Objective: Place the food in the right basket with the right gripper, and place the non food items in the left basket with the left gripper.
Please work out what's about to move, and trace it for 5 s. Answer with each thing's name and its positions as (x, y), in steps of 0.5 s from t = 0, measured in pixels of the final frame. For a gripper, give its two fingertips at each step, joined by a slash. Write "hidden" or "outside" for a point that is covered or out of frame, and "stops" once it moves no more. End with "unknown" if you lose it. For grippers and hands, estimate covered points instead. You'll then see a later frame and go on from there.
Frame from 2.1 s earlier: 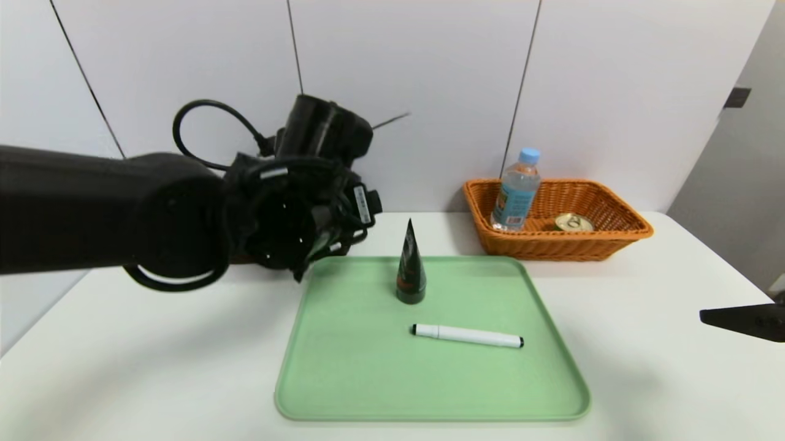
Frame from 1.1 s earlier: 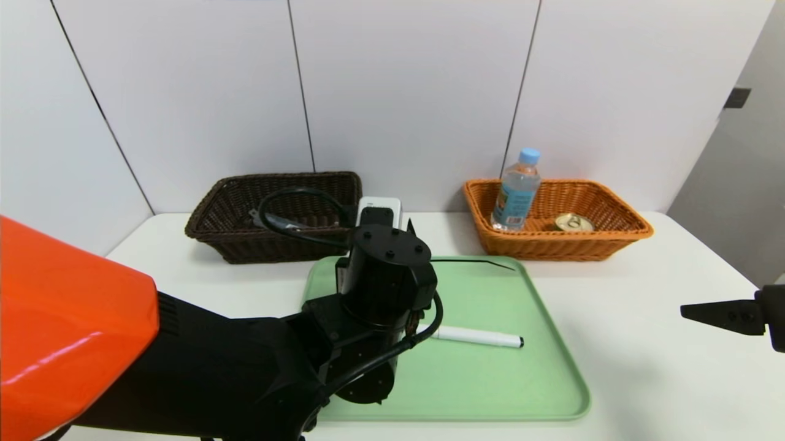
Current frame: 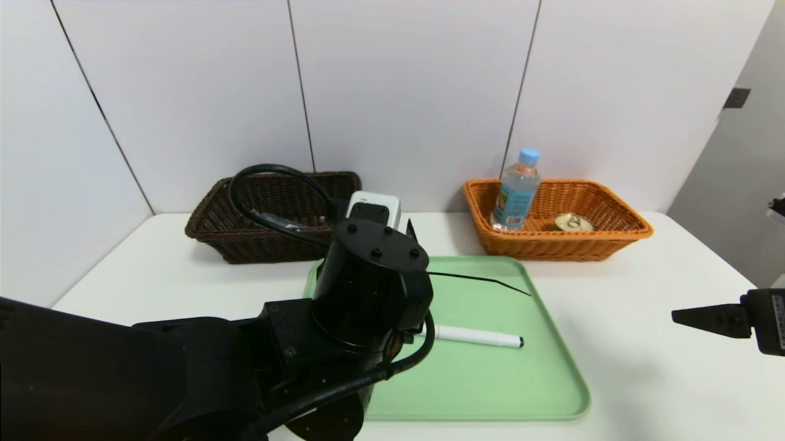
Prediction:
black cosmetic tube: (411, 266) (411, 266) hidden hidden hidden hidden hidden hidden (362, 149) (289, 151) (278, 185)
robot's left gripper: (364, 259)/(415, 269) (387, 281)/(453, 291) (399, 281)/(465, 290) (382, 260)/(442, 264) (386, 257)/(442, 258) (396, 258)/(427, 259) (406, 252)/(419, 252) (423, 212)/(439, 212) (353, 131)/(369, 129) (284, 152)/(296, 149) (274, 182)/(285, 179)

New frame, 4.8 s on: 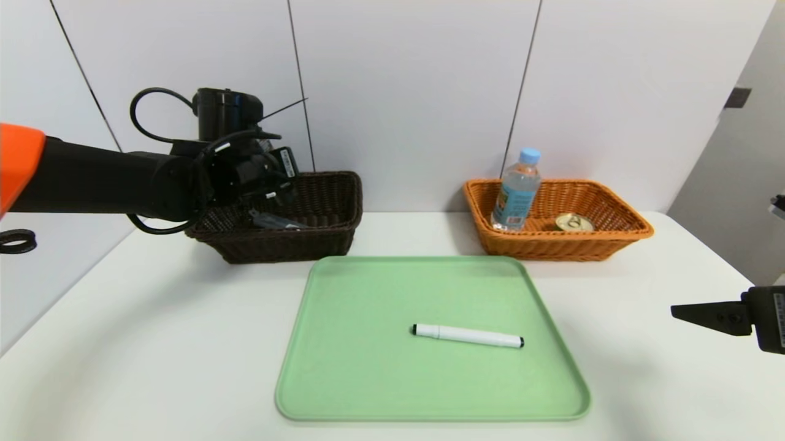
black cosmetic tube: (277, 175) (280, 200) (281, 201) (281, 201) (282, 201) (282, 201) (282, 201) (282, 201) (282, 201) hidden hidden
robot's left gripper: (273, 170)/(285, 167) (271, 196)/(282, 193) (272, 199)/(282, 196) (269, 194)/(281, 191) (258, 195)/(291, 186) (253, 139)/(294, 126) (215, 80)/(262, 57) (234, 100)/(287, 81) (314, 131)/(362, 114) (369, 176)/(403, 182) (415, 246)/(444, 277)
robot's right gripper: (676, 314)/(750, 309) (679, 304)/(753, 299) (680, 303)/(754, 298) (681, 304)/(755, 299) (680, 307)/(754, 301) (682, 313)/(756, 307) (683, 313)/(757, 306) (682, 318)/(755, 309) (685, 320)/(759, 311) (684, 328)/(758, 319) (684, 333)/(758, 324)

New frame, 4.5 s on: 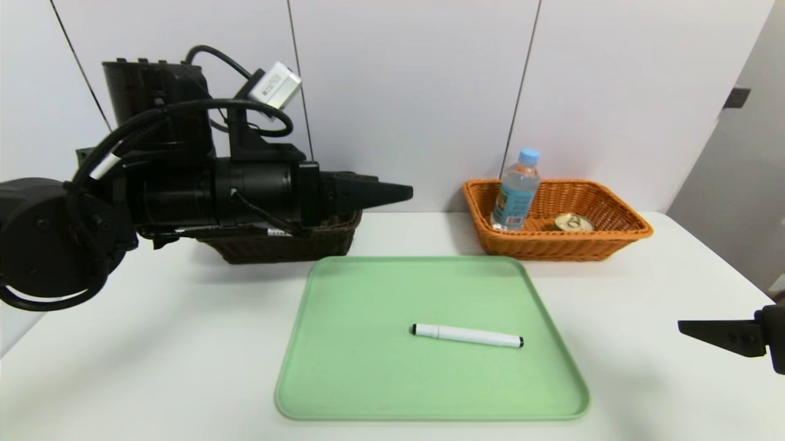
white marker pen: (467, 336) (467, 336) (467, 336) (467, 336) (467, 336) (467, 336) (467, 336) (467, 336) (468, 338) (469, 345) (459, 293)
robot's left gripper: (373, 180)/(405, 187) (417, 250)/(447, 281) (442, 290)/(469, 338) (455, 310)/(484, 360) (452, 311)/(482, 361) (454, 312)/(483, 365) (455, 306)/(480, 363) (457, 308)/(483, 366) (458, 326)/(475, 364) (463, 347)/(465, 353) (477, 323)/(481, 328)
robot's right gripper: (684, 329)/(758, 320) (684, 333)/(758, 324) (691, 330)/(766, 321) (696, 330)/(771, 320) (697, 333)/(772, 323) (698, 340)/(772, 330) (702, 337)/(777, 327) (707, 337)/(782, 326) (713, 337)/outside stops

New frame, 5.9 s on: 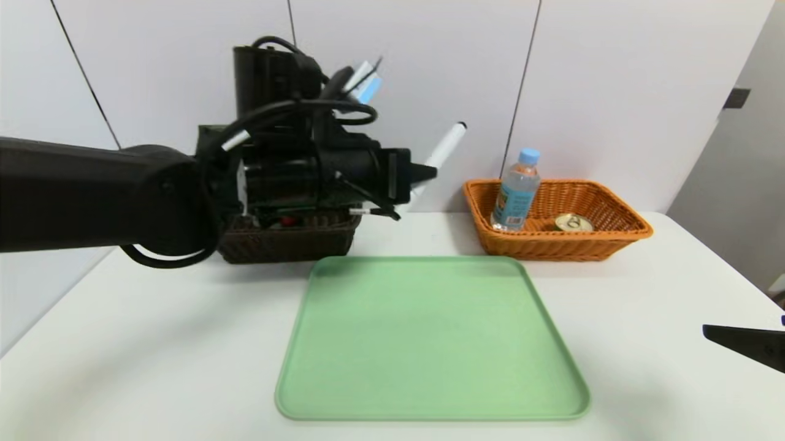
white marker pen: (433, 167) (322, 126) (246, 128) (228, 156) (235, 180) (240, 192) (244, 198) (247, 205) (253, 211) stops
robot's left gripper: (429, 172)/(435, 172) (307, 121)/(312, 119) (236, 130)/(240, 127) (227, 162)/(232, 159) (236, 182)/(241, 180) (241, 194)/(245, 192) (243, 202)/(247, 200) (239, 201)/(252, 193) (227, 178)/(256, 160) (175, 137)/(220, 110) (25, 134)/(98, 93)
robot's right gripper: (710, 334)/outside (700, 335)/(776, 325) (691, 336)/(765, 324) (690, 336)/(764, 325) (689, 336)/(763, 325) (689, 336)/(763, 325) (690, 336)/(764, 325) (690, 336)/(764, 325) (691, 335)/(765, 324) (685, 285)/(760, 277) (699, 250)/(783, 240)

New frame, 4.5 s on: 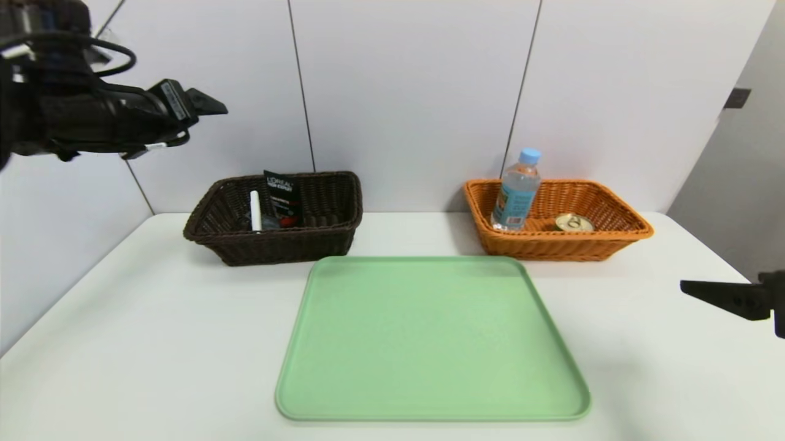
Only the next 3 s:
robot's left gripper: (169, 136)/(216, 109) (13, 139)/(88, 96) outside outside outside outside outside
robot's right gripper: (683, 277)/(758, 269) (702, 255)/outside (771, 342)/outside outside outside outside outside

